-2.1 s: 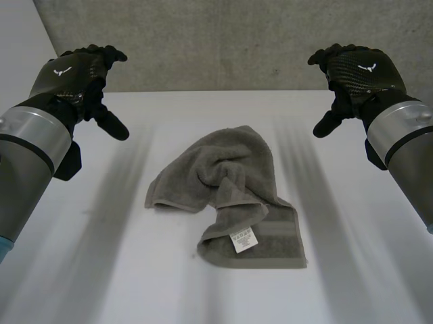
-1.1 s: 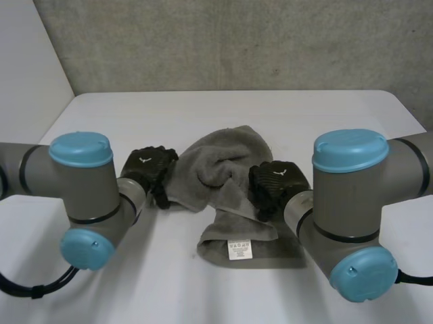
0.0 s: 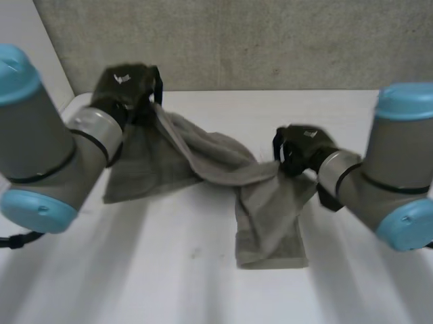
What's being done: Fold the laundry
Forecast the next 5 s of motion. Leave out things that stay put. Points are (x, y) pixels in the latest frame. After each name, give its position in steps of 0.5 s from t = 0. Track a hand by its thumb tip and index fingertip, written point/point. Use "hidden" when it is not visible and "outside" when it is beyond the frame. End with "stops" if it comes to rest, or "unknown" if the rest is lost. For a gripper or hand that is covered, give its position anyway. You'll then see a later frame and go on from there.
gray towel: (213, 176) (213, 205) (220, 80) (220, 172) (220, 175) (220, 176) (216, 169) (218, 167) (219, 168) stops
left robot hand: (150, 116)/(158, 103) (148, 164)/(158, 152) outside (146, 190)/(160, 178) (144, 180)/(158, 166) (143, 176)/(158, 163) (143, 178)/(158, 164) (148, 211)/(162, 170) (131, 218)/(148, 181) (114, 225)/(133, 191) (118, 209)/(131, 189)
right robot hand: (287, 171)/(277, 159) (295, 181)/(283, 169) outside (300, 211)/(286, 182) (306, 221)/(292, 187) (307, 235)/(294, 199) (304, 200)/(295, 184) (338, 181)/(328, 164) (350, 179)/(341, 162) (363, 177)/(354, 161) (362, 180)/(353, 163)

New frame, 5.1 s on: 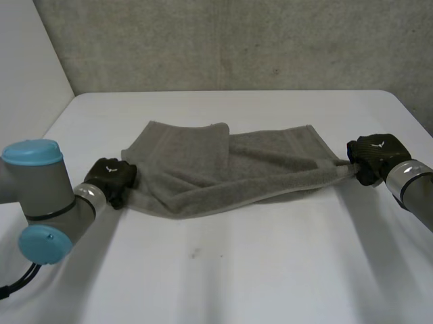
gray towel: (220, 169) (224, 180) (228, 191) (232, 202) (233, 191) (233, 190) (231, 193) (227, 199) (222, 204) (216, 209) (208, 213)
left robot hand: (118, 205)/(131, 188) (112, 199)/(125, 183) (105, 192)/(118, 177) (98, 186)/(112, 171) (104, 169)/(121, 141) (102, 175)/(126, 124) (107, 184)/(130, 129) (127, 186)/(149, 129) (147, 187)/(168, 128) (161, 191)/(180, 132) (166, 198)/(180, 140)
right robot hand: (362, 180)/(353, 164) (356, 180)/(345, 165) (350, 181)/(338, 166) (344, 181)/(330, 167) (350, 160)/(333, 132) (361, 175)/(341, 134) (357, 215)/(337, 176) (327, 221)/(304, 178) (297, 228)/(271, 179) (271, 232)/(243, 180) (250, 230)/(224, 178)

